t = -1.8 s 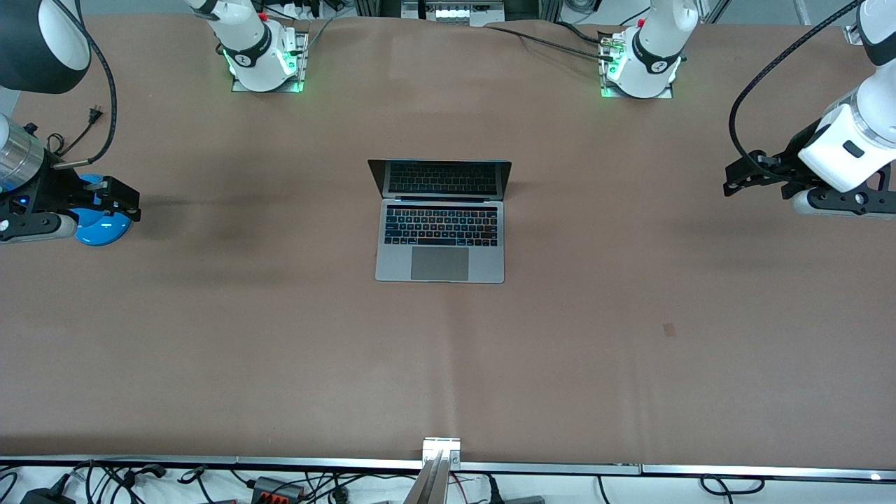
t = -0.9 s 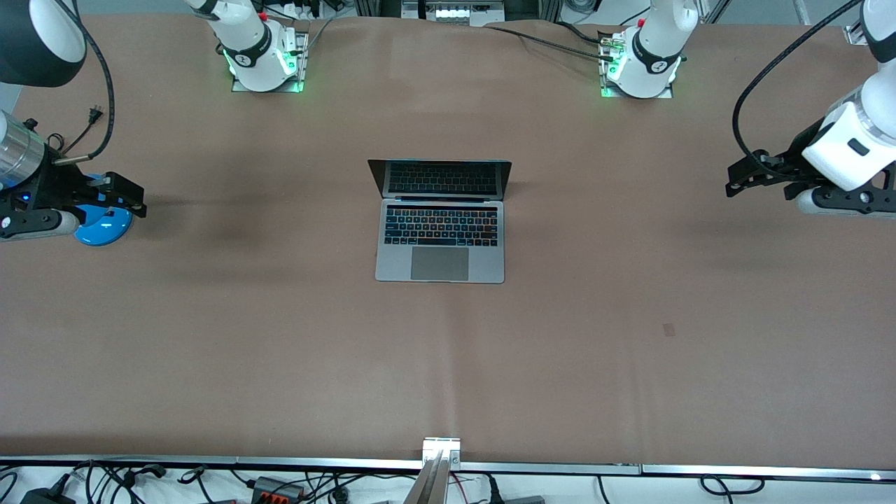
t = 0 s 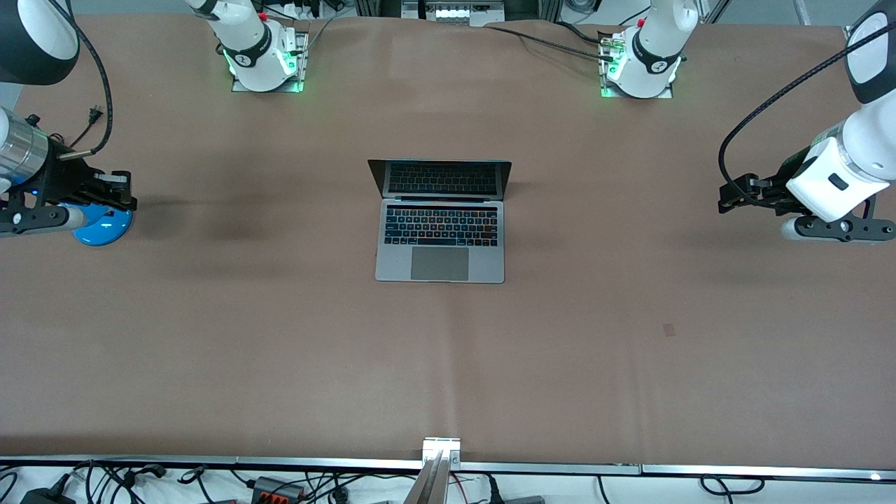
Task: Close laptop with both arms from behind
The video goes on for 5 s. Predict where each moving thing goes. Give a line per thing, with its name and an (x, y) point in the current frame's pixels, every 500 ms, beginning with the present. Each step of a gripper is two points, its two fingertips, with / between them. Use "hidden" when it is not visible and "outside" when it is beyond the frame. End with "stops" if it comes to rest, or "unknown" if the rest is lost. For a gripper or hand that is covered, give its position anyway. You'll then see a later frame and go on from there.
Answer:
robot's left gripper: (721, 208)/(773, 211) (730, 200)/(785, 203) (731, 198)/(774, 201) (738, 204)/(741, 205) (725, 211)/(725, 211) (668, 189)/(669, 189) (580, 144)/(580, 145) (537, 140)/(537, 140) (495, 136)/(495, 137) (481, 152)/(481, 152) (478, 167)/(478, 167)
robot's right gripper: (127, 205)/(136, 204) (140, 193)/(140, 193) (140, 193)/(140, 193) (140, 193)/(141, 192) (175, 183)/(176, 183) (224, 155)/(224, 155) (314, 122)/(314, 122) (348, 116)/(348, 116) (365, 117)/(365, 117) (374, 144)/(374, 144) (389, 161)/(390, 161)

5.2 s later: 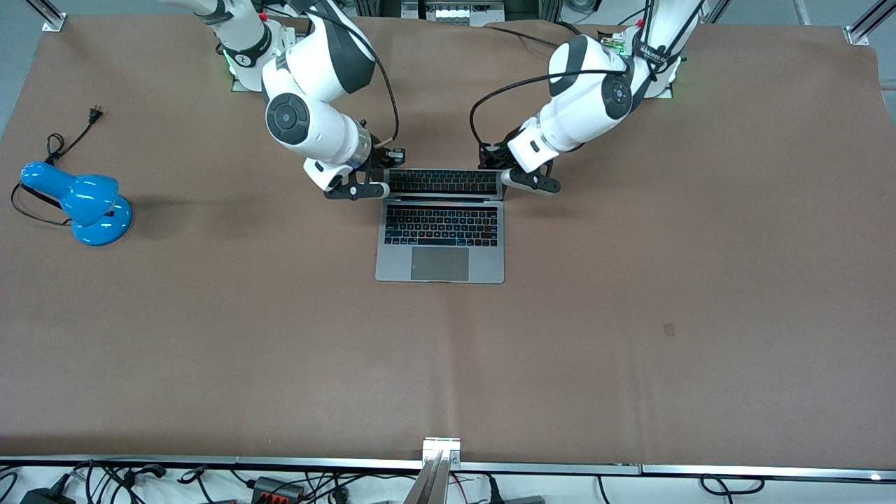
robot's left gripper: (478, 172)/(479, 172) (480, 186)/(481, 186) (481, 205)/(482, 205) (479, 225)/(480, 225) (478, 243)/(478, 243) (477, 258)/(478, 258) (476, 261)/(476, 261) (477, 263)/(477, 263) (481, 270)/(481, 270) (500, 271)/(500, 271) (541, 264)/(541, 264)
robot's right gripper: (393, 166)/(393, 166) (396, 176)/(396, 176) (401, 189)/(401, 189) (401, 206)/(401, 206) (397, 219)/(397, 219) (395, 228)/(395, 228) (395, 239)/(396, 239) (396, 241)/(397, 241) (392, 246)/(393, 246) (364, 237)/(364, 237) (289, 230)/(289, 230)

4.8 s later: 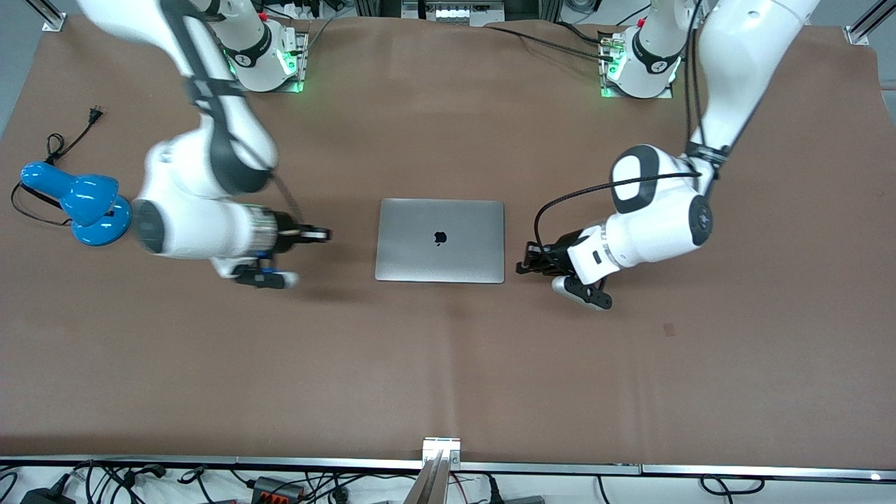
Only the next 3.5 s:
robot's left gripper: (516, 269)/(516, 269) (571, 254)/(572, 254) (635, 234)/(639, 236) (681, 216)/(722, 227) (735, 192)/(792, 197) (745, 172)/(802, 176) stops
robot's right gripper: (328, 235)/(328, 235) (251, 215)/(251, 215) (189, 193)/(190, 193) (172, 196)/(180, 196) (117, 204)/(159, 200) (74, 199)/(125, 194) (68, 193)/(126, 188) (75, 192)/(131, 187)

